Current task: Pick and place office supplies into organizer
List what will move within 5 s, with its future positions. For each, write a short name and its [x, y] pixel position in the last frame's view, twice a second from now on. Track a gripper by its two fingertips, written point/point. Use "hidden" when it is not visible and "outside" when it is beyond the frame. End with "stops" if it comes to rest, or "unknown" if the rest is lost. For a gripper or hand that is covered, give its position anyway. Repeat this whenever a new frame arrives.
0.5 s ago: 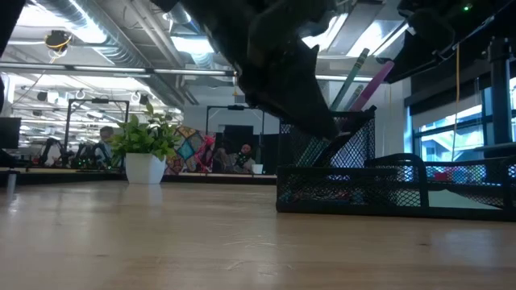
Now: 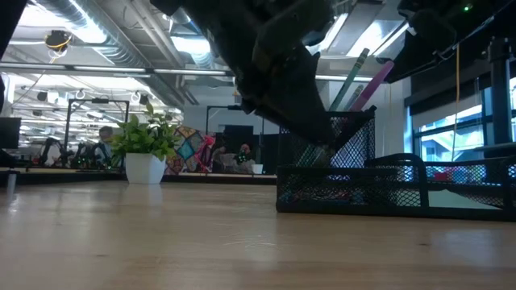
robot's left gripper: [322, 140]/[328, 139] [319, 81]/[323, 72] outside [205, 26]/[206, 24] [177, 56]/[179, 54] [160, 59]/[164, 60] [160, 66]/[163, 65] [140, 74]/[143, 72] [129, 79]/[132, 77] [129, 99]/[132, 97] [130, 100]/[133, 98]
robot's right gripper: [383, 75]/[388, 77] [383, 75]/[388, 77] [382, 75]/[391, 77] [388, 65]/[401, 67] [393, 50]/[406, 52] [376, 15]/[388, 19] [396, 24]/[413, 25] [394, 53]/[410, 59] [404, 60]/[419, 69] [404, 60]/[418, 69] [415, 50]/[429, 59]

